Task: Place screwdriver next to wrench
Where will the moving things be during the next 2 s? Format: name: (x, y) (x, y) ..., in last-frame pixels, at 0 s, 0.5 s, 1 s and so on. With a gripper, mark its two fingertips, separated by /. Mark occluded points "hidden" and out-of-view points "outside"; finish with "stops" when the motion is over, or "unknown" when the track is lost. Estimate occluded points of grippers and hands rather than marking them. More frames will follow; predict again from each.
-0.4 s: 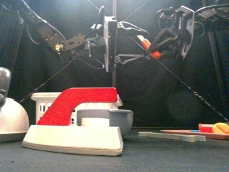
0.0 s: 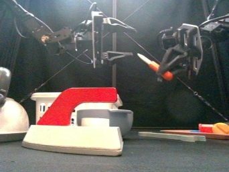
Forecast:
orange-handled toy screwdriver: (157, 68) (163, 109) (172, 118) (182, 114) (180, 116)
left gripper: (136, 31)/(132, 54) (111, 51)/(104, 73) (108, 55)/(101, 76) (107, 56)/(101, 77) (104, 59)/(98, 80)
right gripper: (158, 74)/(160, 80) (167, 118)/(172, 122) (179, 129)/(184, 131) (190, 126)/(194, 125) (194, 128)/(198, 127)

